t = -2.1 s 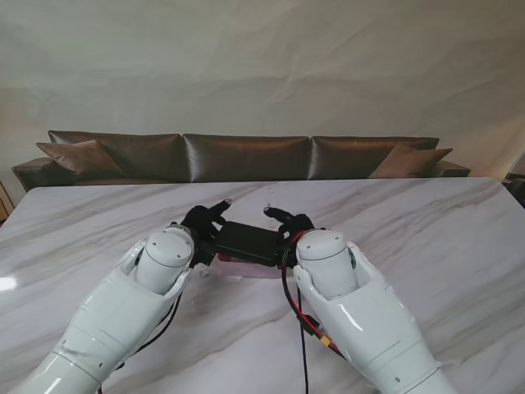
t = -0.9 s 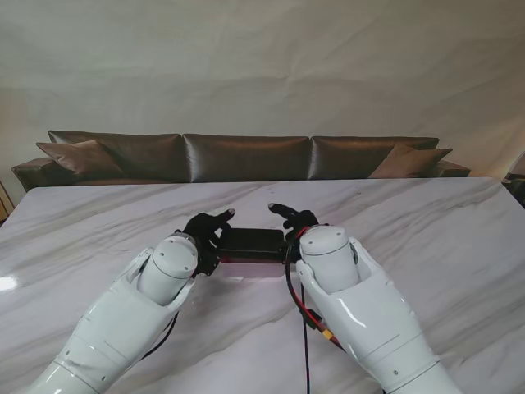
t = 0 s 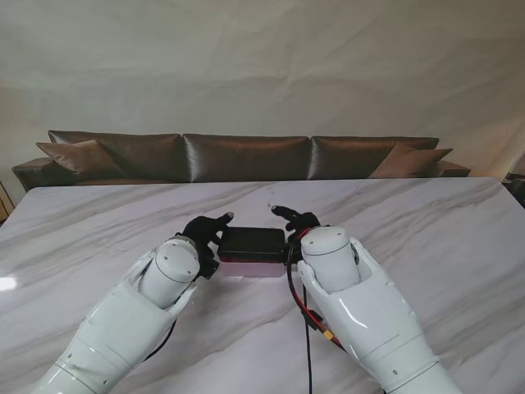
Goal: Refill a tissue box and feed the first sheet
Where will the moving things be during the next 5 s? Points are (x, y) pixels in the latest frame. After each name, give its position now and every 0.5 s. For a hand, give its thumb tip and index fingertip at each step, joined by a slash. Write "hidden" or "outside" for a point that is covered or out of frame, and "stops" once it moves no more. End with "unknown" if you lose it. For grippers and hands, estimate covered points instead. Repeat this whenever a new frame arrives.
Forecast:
left robot hand: (231, 214)/(227, 231) (228, 216)/(223, 232) (223, 218)/(218, 230) (214, 224)/(203, 226) (211, 247)/(201, 232) (222, 259)/(214, 240) (228, 265)/(222, 245) (231, 263)/(224, 245) (231, 264)/(223, 246) (231, 264)/(223, 248) (229, 266)/(223, 252)
right robot hand: (273, 208)/(286, 228) (276, 210)/(289, 230) (279, 213)/(293, 229) (284, 213)/(300, 231) (285, 212)/(298, 228) (279, 211)/(290, 228) (275, 212)/(284, 229) (274, 214)/(282, 231) (272, 215)/(281, 232) (272, 217)/(281, 233) (273, 221)/(286, 235)

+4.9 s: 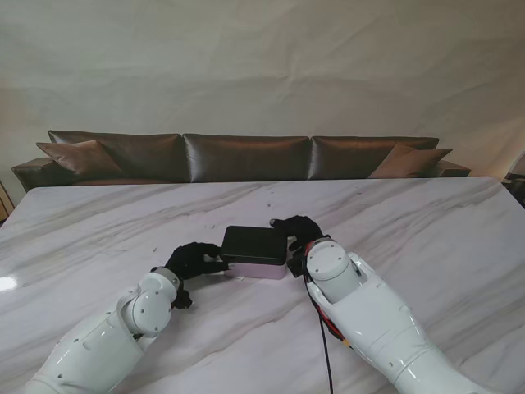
left robot hand: (230, 266)/(223, 251) (227, 265)/(221, 255) (220, 257)/(212, 262) (221, 248)/(209, 258) (226, 246)/(212, 257) (229, 247)/(214, 256) (231, 248)/(216, 254) stops
right robot hand: (272, 222)/(284, 236) (276, 220)/(291, 232) (286, 231)/(299, 245) (284, 243)/(297, 256) (278, 253)/(294, 261) (276, 252)/(292, 259) (274, 251)/(291, 256) (274, 249)/(290, 254) (273, 248)/(290, 252) (273, 248)/(290, 253) (273, 249)/(292, 256)

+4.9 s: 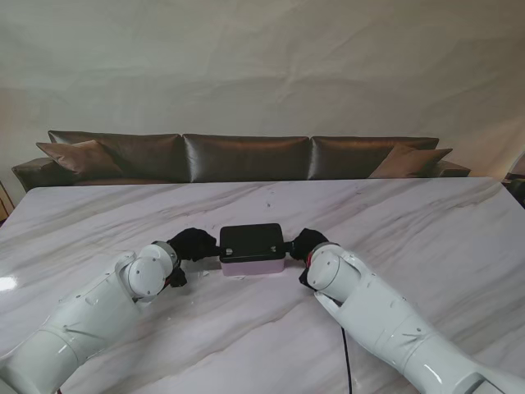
left robot hand: (231, 251)/(214, 254) (230, 252)/(214, 254) (221, 248)/(206, 254) (217, 238)/(203, 248) (220, 229)/(206, 239) (225, 229)/(210, 239) (228, 230)/(212, 238) (229, 230)/(212, 238) (228, 227)/(214, 238) (226, 224)/(216, 237) (227, 240)/(218, 240)
right robot hand: (272, 249)/(291, 255) (273, 250)/(293, 259) (275, 246)/(293, 256) (274, 237)/(292, 248) (270, 229)/(287, 240) (268, 227)/(284, 237) (268, 227)/(283, 237) (269, 227)/(284, 237) (274, 227)/(289, 238) (281, 227)/(294, 239) (281, 245)/(297, 246)

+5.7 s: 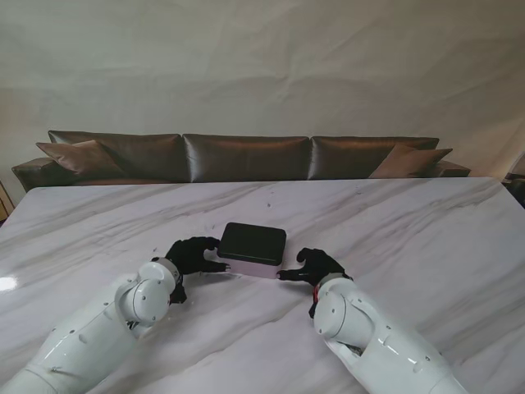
black rectangular lid: (252, 244) (253, 244) (257, 243) (261, 242) (260, 243) (261, 246) (264, 246) stops
pink tissue box: (251, 251) (252, 252) (256, 253) (259, 254) (259, 256) (260, 257) stops
left robot hand: (228, 268)/(221, 245) (230, 266)/(222, 244) (236, 260)/(226, 241) (241, 254)/(230, 239) (240, 248)/(228, 247) (238, 244)/(225, 253) (228, 240)/(221, 251) (220, 244)/(213, 248) (222, 253)/(215, 241) (230, 258)/(221, 244) (239, 264)/(228, 247)
right robot hand: (278, 275)/(299, 259) (273, 274)/(293, 259) (271, 273)/(292, 258) (270, 273)/(291, 257) (271, 263)/(293, 261) (277, 257)/(294, 264) (287, 249)/(299, 261) (293, 249)/(310, 255) (296, 264)/(316, 257) (288, 268)/(308, 260) (281, 272)/(300, 262)

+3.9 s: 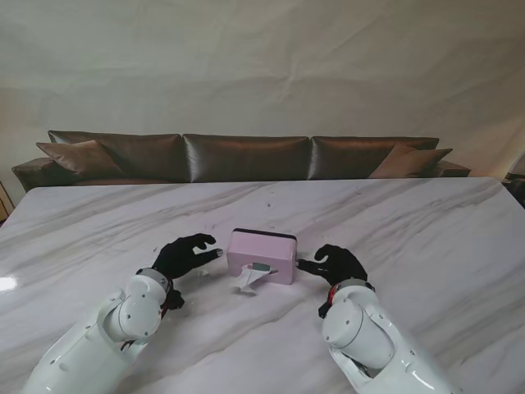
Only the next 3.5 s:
black rectangular lid: (264, 246) (265, 247) (266, 248) (267, 250) hidden (258, 278) stops
pink tissue box: (262, 258) (262, 258) (263, 259) (263, 259) (262, 261) (259, 269) stops
left robot hand: (221, 252)/(214, 240) (229, 257)/(221, 244) (237, 263)/(227, 247) (243, 263)/(231, 248) (239, 262)/(229, 250) (234, 254)/(225, 260) (225, 253)/(218, 255) (213, 258)/(208, 238)
right robot hand: (297, 263)/(317, 257) (290, 268)/(309, 260) (282, 272)/(301, 262) (276, 272)/(297, 263) (276, 264)/(296, 265) (281, 255)/(295, 266) (288, 251)/(301, 260) (292, 253)/(302, 235)

